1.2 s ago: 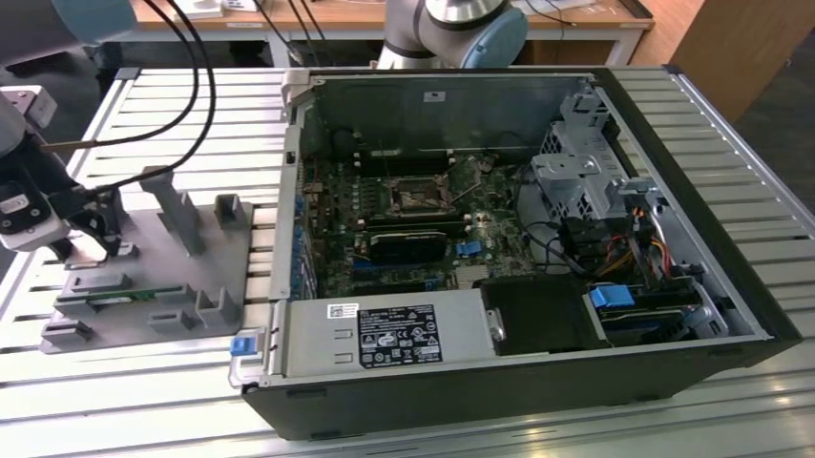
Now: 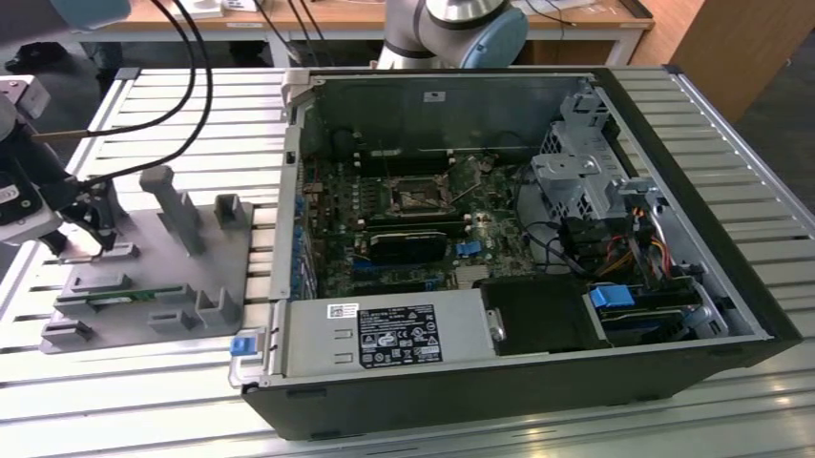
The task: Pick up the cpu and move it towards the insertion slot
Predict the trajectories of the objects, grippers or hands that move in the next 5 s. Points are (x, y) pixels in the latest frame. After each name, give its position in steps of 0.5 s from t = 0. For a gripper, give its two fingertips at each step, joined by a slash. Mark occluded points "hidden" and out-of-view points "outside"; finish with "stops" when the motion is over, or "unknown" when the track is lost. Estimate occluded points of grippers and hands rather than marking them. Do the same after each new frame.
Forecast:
square silver CPU: (80, 244) (77, 242) (75, 240) (72, 238) (69, 236) (66, 233) (63, 229) (59, 226) (56, 223) (53, 220) (50, 217)
gripper: (106, 244)/(65, 247) (103, 240)/(61, 244) (102, 239)/(60, 242) (100, 237)/(57, 240) (98, 235)/(55, 238) (95, 232)/(52, 235) (93, 228)/(49, 232) (90, 225)/(45, 229) (86, 221)/(42, 225) (83, 218)/(38, 221) (80, 215)/(35, 218)

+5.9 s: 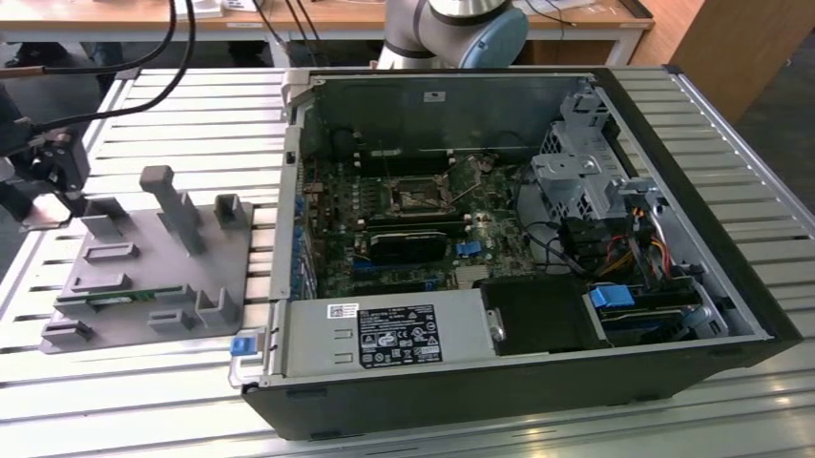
square silver CPU: (45, 211) (42, 208) (40, 205) (36, 203) (33, 199) (29, 195) (25, 191) (21, 187) (17, 182) (13, 177) (8, 172)
gripper: (76, 210)/(30, 213) (74, 207)/(27, 210) (71, 204)/(24, 207) (68, 201)/(21, 204) (65, 197)/(17, 201) (62, 193)/(13, 197) (59, 190)/(10, 194) (56, 186)/(6, 190) (52, 182)/(1, 186) (47, 177)/outside (42, 170)/outside

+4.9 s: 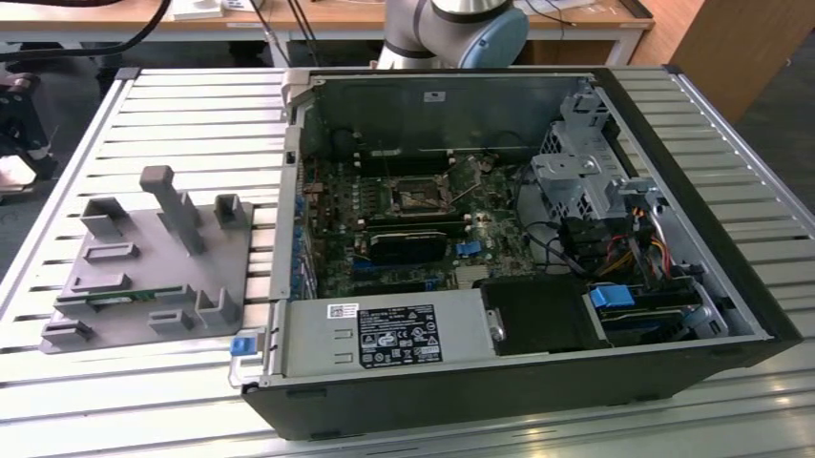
square silver CPU: (9, 173) (3, 167) (0, 161) (0, 155) (0, 152) hidden hidden hidden hidden (0, 130) (0, 128)
gripper: (43, 172)/outside (37, 165)/outside (32, 160)/outside (28, 155)/outside (24, 151)/outside (20, 145)/outside (15, 140)/outside (8, 132)/outside (2, 125)/outside (8, 124)/outside (17, 123)/outside

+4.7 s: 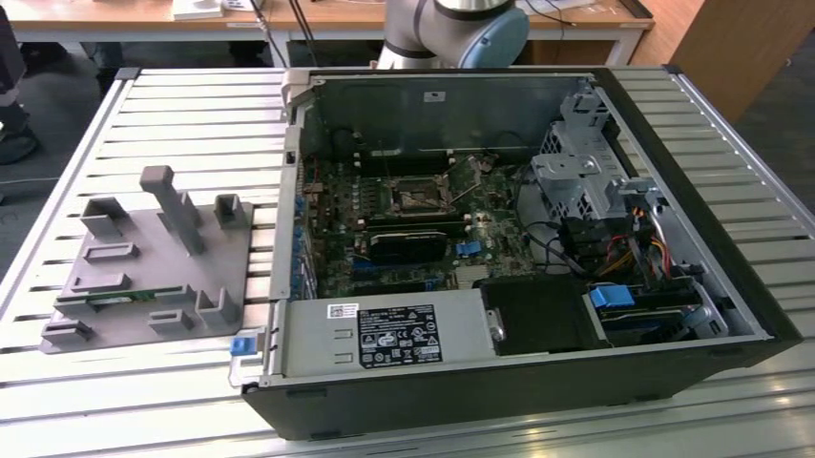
square silver CPU: (0, 130) (0, 127) (0, 124) (1, 122) (4, 122) (6, 122) (8, 121) (9, 121) (13, 121) (20, 120) (26, 120)
gripper: (12, 123)/outside (21, 123)/outside (31, 123)/outside (37, 122)/outside (40, 122)/outside (42, 121)/outside (43, 121)/outside (44, 120)/outside (47, 120)/outside (55, 119)/outside (63, 119)/(6, 121)

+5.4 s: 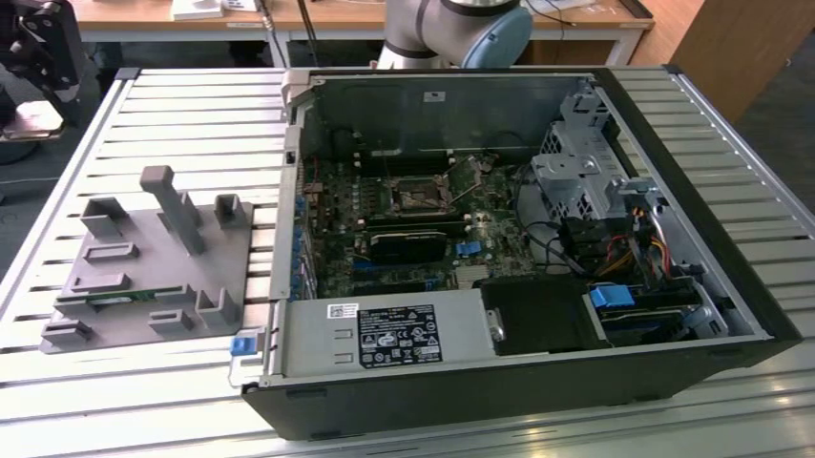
square silver CPU: (32, 120) (40, 119) (48, 118) (56, 118) (64, 118) (73, 117) (81, 117) (88, 117) (93, 117) (99, 116) (103, 116)
gripper: (69, 118)/(12, 121) (76, 118)/(20, 120) (84, 117)/(28, 120) (92, 117)/(35, 119) (100, 116)/(44, 119) (109, 116)/(53, 118) (117, 115)/(61, 118) (123, 115)/(68, 118) (127, 115)/(72, 118) (133, 115)/(78, 117) (137, 114)/(83, 117)

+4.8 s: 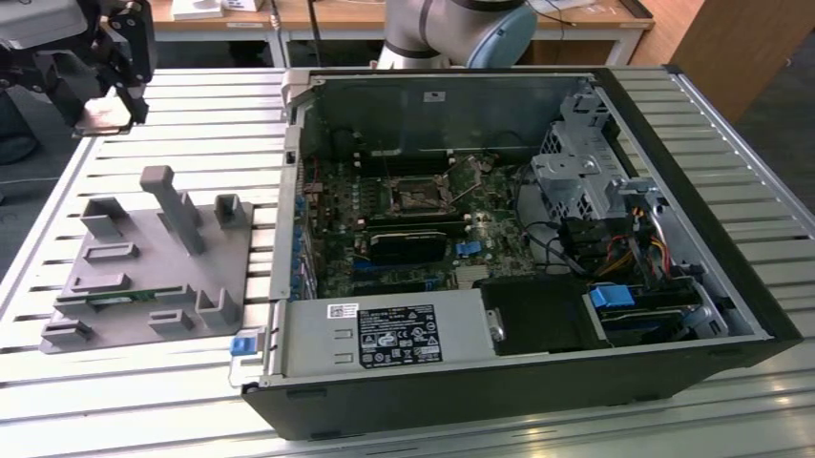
square silver CPU: (102, 116) (106, 116) (110, 116) (114, 116) (117, 116) (119, 116) (121, 116) (122, 116) (127, 116) (141, 115) (154, 114)
gripper: (136, 114)/(81, 117) (140, 114)/(85, 117) (143, 114)/(89, 117) (146, 114)/(92, 116) (149, 114)/(95, 116) (150, 113)/(96, 116) (152, 113)/(98, 116) (154, 113)/(100, 116) (159, 113)/(105, 116) (172, 113)/(118, 115) (184, 112)/(131, 115)

